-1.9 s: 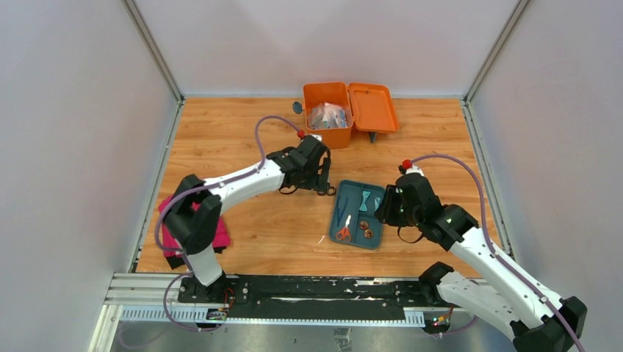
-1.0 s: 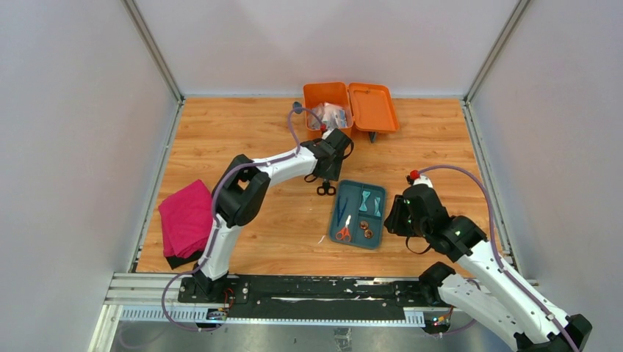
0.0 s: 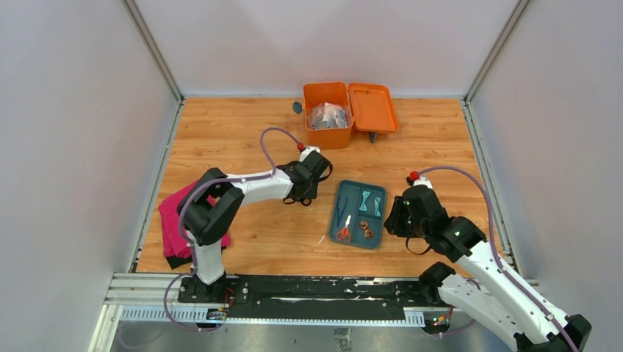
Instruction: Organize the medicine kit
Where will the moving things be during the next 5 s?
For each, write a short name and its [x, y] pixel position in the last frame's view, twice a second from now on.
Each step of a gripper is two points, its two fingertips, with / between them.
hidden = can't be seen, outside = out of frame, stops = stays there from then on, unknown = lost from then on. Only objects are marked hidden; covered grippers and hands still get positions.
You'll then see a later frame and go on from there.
black-handled scissors: [305, 193] [297, 201] [296, 202] [297, 203] [297, 204] stops
robot's left gripper: [301, 192]/[310, 193] [292, 200]/[305, 202] [296, 198]/[308, 200] [300, 198]/[305, 199] [298, 199]/[303, 200] [290, 205]/[295, 205] [290, 205]/[294, 205] [290, 205]/[294, 205] [289, 205]/[294, 205] [287, 204]/[293, 204] [273, 171]/[292, 170]
robot's right gripper: [387, 223]/[393, 223] [385, 223]/[391, 224] [385, 223]/[391, 224] [384, 224]/[391, 224] [367, 222]/[373, 222] [336, 212]/[342, 213] [305, 211]/[313, 212] [292, 216]/[299, 218] [291, 217]/[294, 218] [291, 217]/[292, 218] [294, 213]/[295, 213]

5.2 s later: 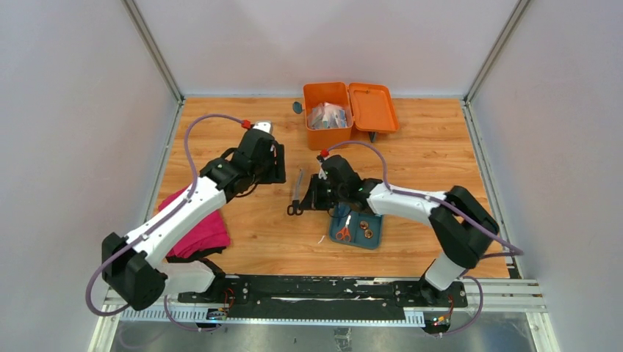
black-handled scissors: [297, 197] hidden hidden [356, 195] [354, 202] stops
robot's left gripper: [263, 173]/[284, 172] [247, 175]/[270, 176] [242, 178]/[264, 180] [237, 182]/[260, 184] [235, 180]/[258, 182] [233, 180]/[256, 182] [233, 180]/[256, 182] [233, 181]/[256, 183] [232, 181]/[256, 183] [237, 185]/[260, 186] [245, 192]/[267, 191]
robot's right gripper: [300, 208]/[300, 208] [349, 180]/[350, 179] [374, 184]/[374, 183] [368, 190]/[368, 189] [363, 193]/[363, 192] [361, 193]/[360, 192] [359, 192]/[358, 192] [363, 193]/[354, 188] [365, 188]/[357, 180] [370, 173]/[382, 165] [375, 200]/[393, 202]

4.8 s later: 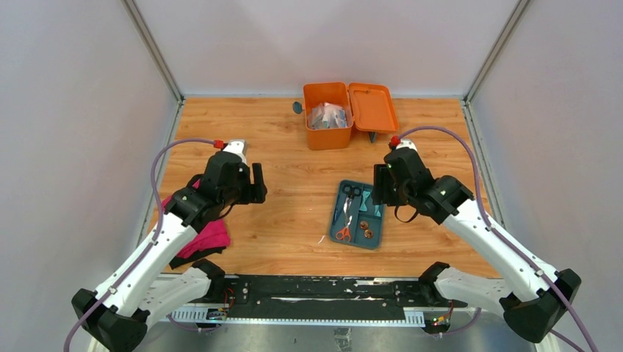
orange medicine box with hinged lid: [349, 113] [349, 113] [349, 113] [349, 113] [348, 114] [329, 133] [317, 151] [311, 164] stops
robot's left gripper: [243, 189]/[266, 189] [256, 180]/[279, 179] [294, 120]/[313, 117] [300, 115]/[312, 113] [303, 118]/[306, 118] [288, 134]/[289, 134] [268, 164]/[268, 164] [263, 178]/[265, 177] [258, 179]/[270, 175] [250, 183]/[264, 180] [250, 186]/[263, 182]
robot's right gripper: [374, 194]/[392, 194] [373, 204]/[391, 207] [377, 219]/[393, 222] [377, 220]/[393, 223] [377, 220]/[393, 223] [378, 219]/[394, 222] [378, 220]/[394, 223] [374, 218]/[385, 220] [357, 218]/[366, 220] [352, 219]/[359, 220] [355, 218]/[358, 219]

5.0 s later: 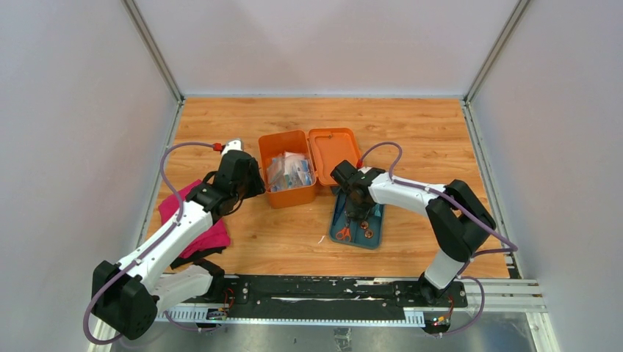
black-handled scissors: [350, 200] [363, 199] [399, 187] [401, 165] [378, 159] [354, 154] [327, 155] [308, 159] [304, 162] stops
teal organizer tray: [357, 215] [370, 213] [407, 202] [415, 181] [394, 170] [370, 162] [342, 161] [323, 165] [319, 168] stops
orange medicine box with hinged lid: [311, 164] [311, 164] [312, 164] [315, 164] [330, 168] [340, 172] stops
robot's left gripper: [250, 186]/[263, 182] [250, 186]/[264, 183] [258, 185]/[272, 183] [269, 187]/[278, 186] [285, 190]/[293, 190] [296, 194]/[310, 193] [256, 185]/[277, 183] [223, 190]/[252, 188] [215, 188]/[245, 187] stops
robot's right gripper: [355, 218]/[358, 218] [368, 220]/[368, 220] [412, 206]/[412, 206] [416, 184]/[416, 184] [392, 174]/[392, 174] [372, 168]/[372, 168] [341, 162]/[341, 162] [324, 167]/[324, 167] [318, 172]/[318, 172] stops

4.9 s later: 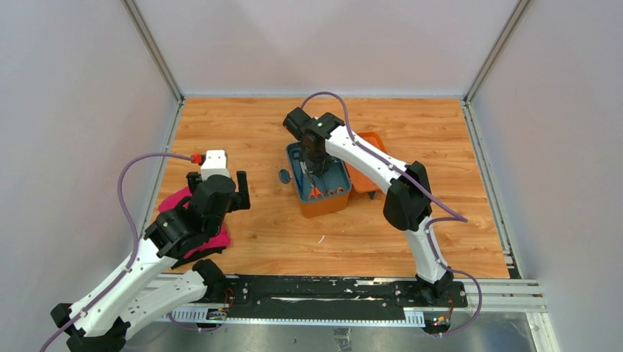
orange medicine box with hinged lid: [341, 172] [341, 172] [341, 172] [341, 172] [341, 172] [341, 172] [341, 172] [341, 172] [342, 167] [330, 166] [321, 171]
robot's left gripper: [214, 188]/[245, 187] [214, 188]/[245, 187] [217, 189]/[249, 188] [243, 189]/[272, 186] [256, 181]/[282, 178] [256, 181]/[282, 177] [258, 179]/[284, 175] [257, 179]/[283, 176] [254, 179]/[281, 176] [247, 179]/[275, 176] [225, 178]/[254, 171]
robot's right gripper: [319, 174]/[319, 174] [318, 176]/[321, 175] [316, 163]/[323, 161] [387, 160]/[396, 160] [426, 171]/[429, 173] [401, 187]/[401, 187] [387, 188]/[387, 188] [384, 172]/[384, 172] [384, 155]/[384, 155] [361, 147]/[361, 147] [341, 162]/[341, 162]

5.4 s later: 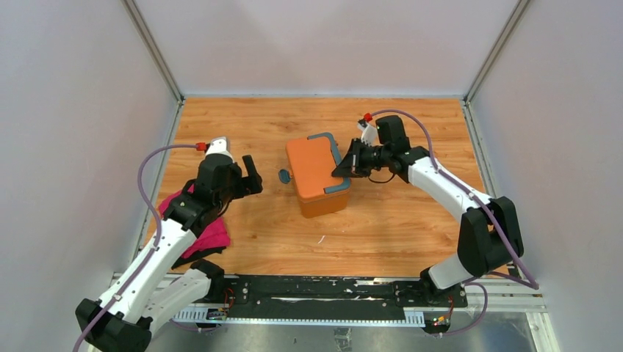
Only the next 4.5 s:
robot's left gripper: [231, 183]/[260, 177] [256, 175]/[280, 170] [275, 177]/[296, 170] [280, 177]/[300, 168] [279, 178]/[298, 169] [281, 178]/[299, 169] stops
robot's right gripper: [333, 174]/[333, 174] [344, 165]/[354, 165] [341, 162]/[359, 163] [336, 165]/[350, 165] [334, 166]/[346, 167] stops

